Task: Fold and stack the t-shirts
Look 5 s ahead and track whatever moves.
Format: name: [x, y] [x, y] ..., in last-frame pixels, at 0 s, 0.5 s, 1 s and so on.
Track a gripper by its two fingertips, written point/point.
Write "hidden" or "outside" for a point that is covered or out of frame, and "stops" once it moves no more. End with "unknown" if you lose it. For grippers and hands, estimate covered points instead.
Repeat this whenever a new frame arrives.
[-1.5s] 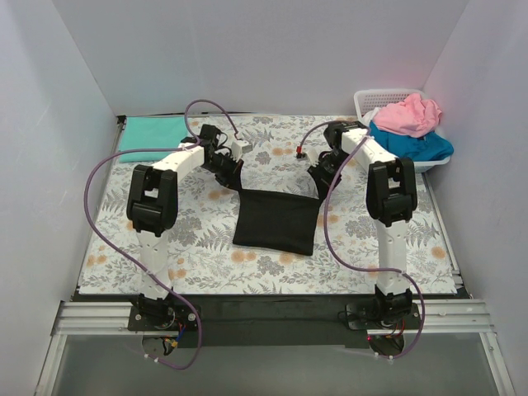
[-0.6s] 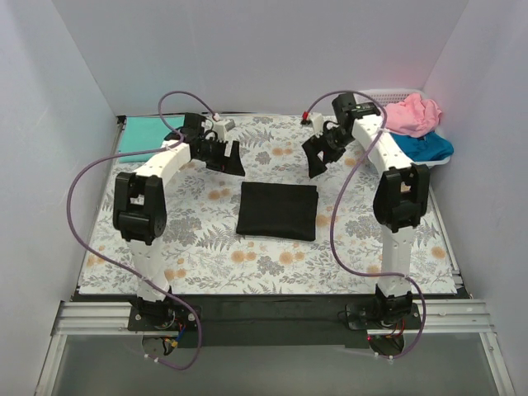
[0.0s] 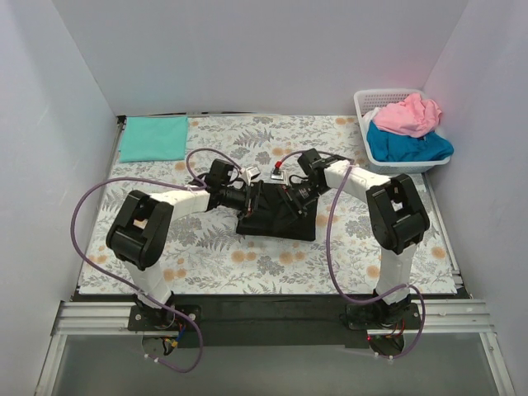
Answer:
black t-shirt: [278, 211] [278, 211] [279, 211] [279, 212] [274, 207] [271, 205] [271, 205] [271, 205] [271, 205] [273, 201] [268, 200]
robot's left gripper: [267, 227]/[278, 218] [260, 237]/[267, 226] [252, 226]/[260, 215] [264, 186]/[273, 177] [249, 183]/[258, 172] [185, 158]/[203, 151] [196, 218]/[211, 201] [200, 220]/[213, 202] [202, 222]/[214, 204] [211, 223]/[220, 202] [230, 215]/[237, 193]
robot's right gripper: [273, 230]/[280, 229] [288, 235]/[294, 242] [293, 214]/[298, 215] [296, 185]/[302, 187] [304, 176]/[311, 178] [277, 175]/[287, 158] [250, 238]/[251, 225] [243, 241]/[244, 229] [241, 234]/[241, 233] [242, 223]/[242, 223] [235, 212]/[235, 212]

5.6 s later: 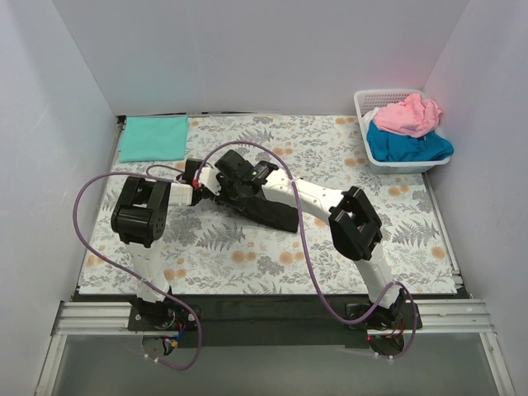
black t-shirt: [257, 202] [239, 169] [207, 140] [190, 135] [176, 128] [172, 125] [166, 116] [163, 129] [163, 130] [163, 127] [168, 123]
robot's left gripper: [242, 194]/[242, 193] [219, 156]/[220, 155] [191, 127]/[193, 127] [167, 126]/[168, 126] [165, 108]/[166, 108] [165, 109]/[167, 109] [157, 100]/[158, 100] [154, 109]/[155, 110] [160, 110]/[161, 111] [167, 111]/[168, 112] [168, 103]/[169, 103]
robot's right gripper: [229, 207]/[230, 204] [255, 202]/[266, 179] [266, 205]/[278, 182] stops

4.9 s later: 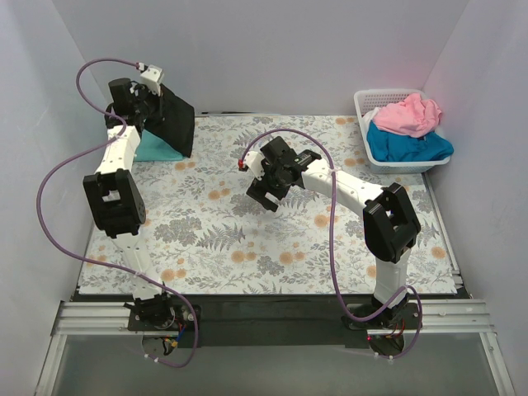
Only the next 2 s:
black t-shirt: [168, 122] [167, 127] [163, 130] [157, 134] [157, 134]
robot's left gripper: [168, 104]/[170, 104] [163, 108]/[165, 109] [151, 110]/[153, 110] [111, 113]/[132, 121] [122, 112]/[145, 114]
robot's right gripper: [266, 207]/[277, 185] [266, 207]/[278, 185] [266, 207]/[277, 185] [267, 207]/[278, 184] [285, 190]/[300, 172]

